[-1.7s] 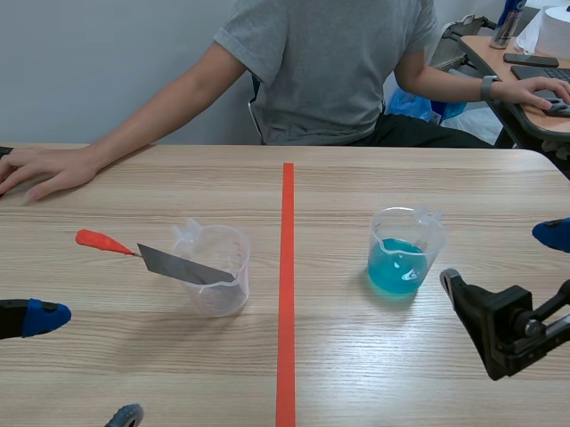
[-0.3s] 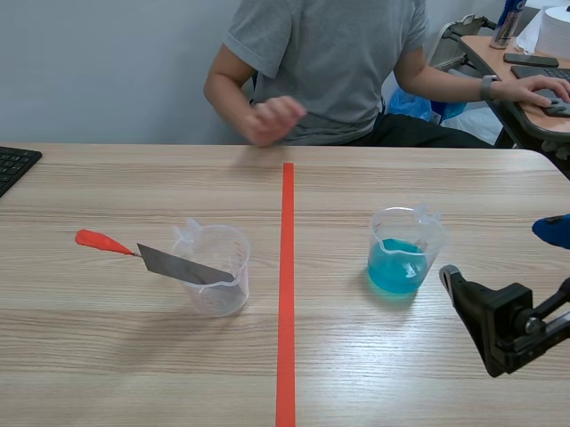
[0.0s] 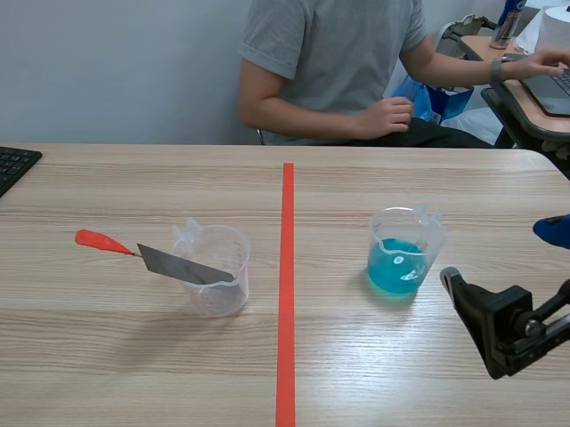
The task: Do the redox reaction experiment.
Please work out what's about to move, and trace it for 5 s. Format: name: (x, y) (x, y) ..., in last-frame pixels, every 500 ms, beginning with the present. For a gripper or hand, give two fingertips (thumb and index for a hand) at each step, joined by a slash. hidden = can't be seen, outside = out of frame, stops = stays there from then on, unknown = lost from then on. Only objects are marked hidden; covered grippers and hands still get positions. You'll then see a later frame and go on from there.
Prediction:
metal plate with red clip: (163, 259) (163, 259) (163, 259) (163, 259) (163, 259) (163, 259) hidden hidden (182, 230) (237, 191) (326, 169)
hand on the left: (405, 101)/(412, 106) (465, 88)/(476, 94) (524, 76)/(539, 81) (552, 70)/(568, 75) (552, 70)/(568, 74) (550, 69)/(568, 74) (546, 66)/(564, 73) (549, 69)/(568, 75) (550, 68)/(568, 72) outside outside
hand on the right: (562, 71)/(568, 65) (565, 65)/(568, 60) (568, 60)/(568, 56) (568, 56)/(568, 53) (568, 56)/(568, 53) (568, 57)/(568, 54) (568, 61)/(568, 57) (568, 64)/(568, 61) (568, 64)/(568, 61) outside outside
robot's right gripper: (449, 276)/(534, 232) (426, 276)/(506, 226) (253, 289)/(328, 212) (135, 298)/(213, 214) (52, 281)/(135, 206) (65, 257)/(121, 207) (102, 227)/(113, 218) (114, 222)/(116, 220) (141, 160)/(143, 157) (183, 103)/(185, 101) (297, 87)/(299, 85)

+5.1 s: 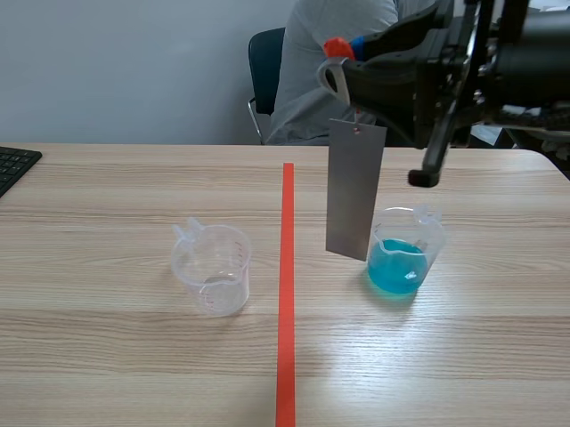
metal plate with red clip: (353, 164) (418, 126) (443, 116) (459, 109) (442, 111) (433, 121) stops
robot's left gripper: outside outside outside outside (54, 313)/(54, 313) (212, 251)/(212, 251) (287, 223)/(287, 223) (348, 202)/(348, 202) (359, 191)/(359, 191) (374, 182)/(374, 182) (373, 185)/(373, 185)
robot's right gripper: (326, 78)/(328, 75) (402, 35)/(403, 33) (440, 46)/(442, 44) (452, 24)/(454, 22) (441, 23)/(442, 22) (427, 36)/(429, 34) stops

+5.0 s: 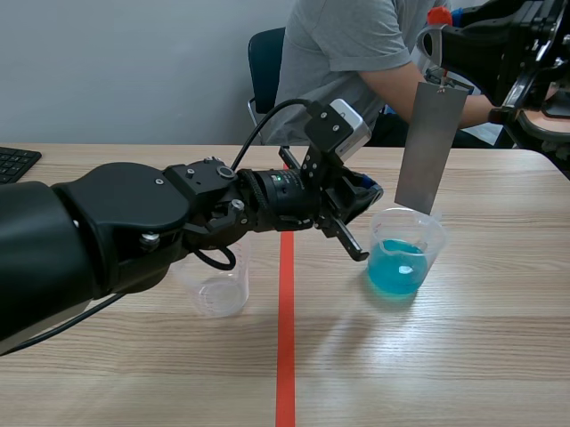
metal plate with red clip: (432, 124) (432, 124) (431, 126) (430, 129) (416, 152) (413, 183) (412, 203) (411, 212) stops
hand on the left: (554, 75)/(568, 83) (554, 75)/(568, 83) outside outside outside (554, 73)/(568, 80) (553, 71)/(568, 78) (550, 68)/(568, 75) stops
robot's left gripper: (373, 185)/(373, 185) (373, 185)/(373, 185) (341, 180)/(341, 180) (151, 195)/(151, 195) (15, 361)/(15, 361) outside outside stops
robot's right gripper: (426, 40)/(428, 38) (426, 40)/(428, 38) (426, 40)/(428, 38) (424, 45)/(426, 43) (403, 81)/(404, 80) (404, 121)/(405, 120) (398, 158)/(399, 156) stops

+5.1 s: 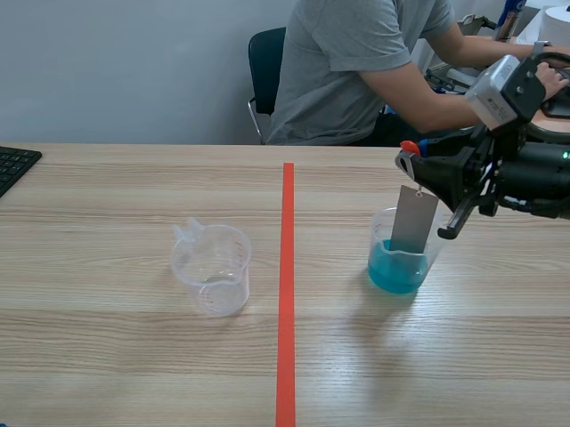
metal plate with red clip: (412, 214) (422, 186) (432, 157) (446, 120) stops
robot's left gripper: outside outside outside outside outside (71, 309)/(71, 309) (221, 251)/(221, 251) (311, 221)/(311, 221) (349, 191)/(349, 191) (381, 195)/(381, 195) (377, 192)/(377, 192)
robot's right gripper: (402, 161)/(403, 159) (417, 118)/(418, 116) (425, 77)/(426, 75) (440, 35)/(442, 33) (445, 27)/(447, 25) stops

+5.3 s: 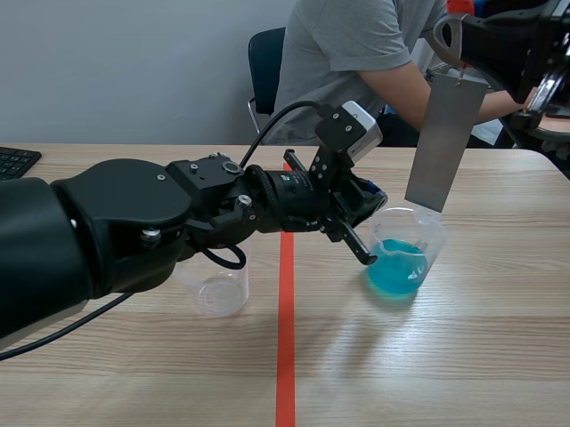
metal plate with red clip: (449, 117) (449, 117) (449, 117) (449, 117) (449, 117) (444, 122) (422, 170) (404, 217) (405, 219) (404, 220) (418, 189)
robot's left gripper: (377, 192)/(377, 192) (378, 192)/(378, 192) (304, 178)/(304, 178) (97, 232)/(97, 232) (28, 376)/(28, 376) (33, 392)/(33, 392) (33, 399)/(33, 399) (25, 413)/(25, 413) stops
robot's right gripper: (445, 30)/(446, 28) (445, 30)/(446, 28) (445, 31)/(446, 29) (445, 30)/(446, 28) (445, 29)/(447, 27) (443, 33)/(444, 31) (418, 92)/(419, 91) (389, 164)/(390, 163) (386, 171)/(387, 169) (386, 170)/(387, 169) (386, 164)/(387, 163)

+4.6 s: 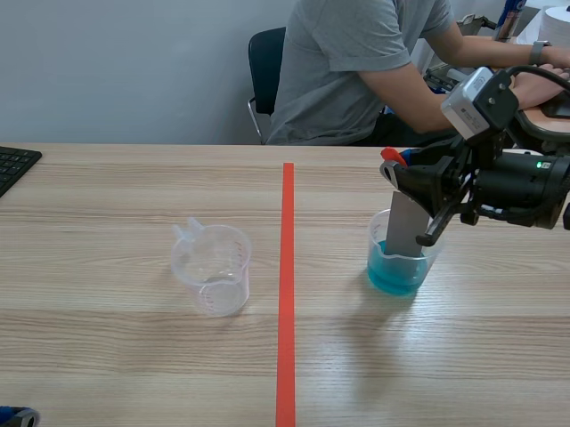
metal plate with red clip: (404, 220) (421, 181) (438, 143) (448, 117) (452, 110) stops
robot's left gripper: (25, 414)/(25, 414) (25, 414)/(25, 414) (25, 414)/(25, 414) (25, 414)/(25, 414) (55, 342)/(55, 342) (195, 245)/(195, 245) (306, 220)/(306, 220) (358, 202)/(358, 202) (380, 198)/(380, 198) (378, 189)/(378, 189) (391, 187)/(391, 187)
robot's right gripper: (386, 170)/(387, 169) (391, 152)/(393, 150) (420, 76)/(422, 75) (442, 24)/(444, 22) stops

